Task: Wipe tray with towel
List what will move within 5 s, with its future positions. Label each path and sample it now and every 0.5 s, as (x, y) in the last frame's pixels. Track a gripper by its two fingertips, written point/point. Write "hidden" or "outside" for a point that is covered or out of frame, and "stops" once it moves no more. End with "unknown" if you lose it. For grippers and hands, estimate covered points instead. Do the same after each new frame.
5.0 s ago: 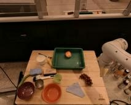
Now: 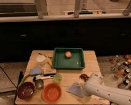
robot's right gripper: (86, 102)/(81, 85) (85, 102)/(80, 86) (85, 103)/(79, 87) (84, 103)/(79, 87) (84, 103)/(78, 87) (84, 104)/(78, 88) (84, 104)/(78, 88) (84, 103)/(78, 88) (83, 103)/(78, 88) (84, 103)/(78, 88) (83, 101)/(79, 90)

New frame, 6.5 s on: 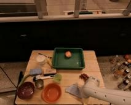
blue-grey triangular folded towel: (75, 91) (75, 91) (75, 91) (75, 91) (75, 91) (75, 91) (77, 96) (77, 94) (80, 94) stops
robot's right gripper: (84, 103)/(78, 88) (84, 103)/(79, 88) (84, 103)/(78, 88) (84, 103)/(78, 87) (84, 102)/(79, 88) (82, 97)/(80, 93) (82, 96)/(81, 94) (85, 101)/(80, 89) (90, 98)/(87, 90) (90, 95)/(89, 90) (90, 100)/(83, 85)

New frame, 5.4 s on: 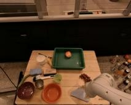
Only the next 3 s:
robot's right gripper: (88, 102)/(80, 85) (85, 103)/(78, 86) (83, 101)/(77, 86) (81, 96)/(79, 91) (81, 94)/(80, 93) (82, 92)/(82, 91) (82, 92)/(82, 91)

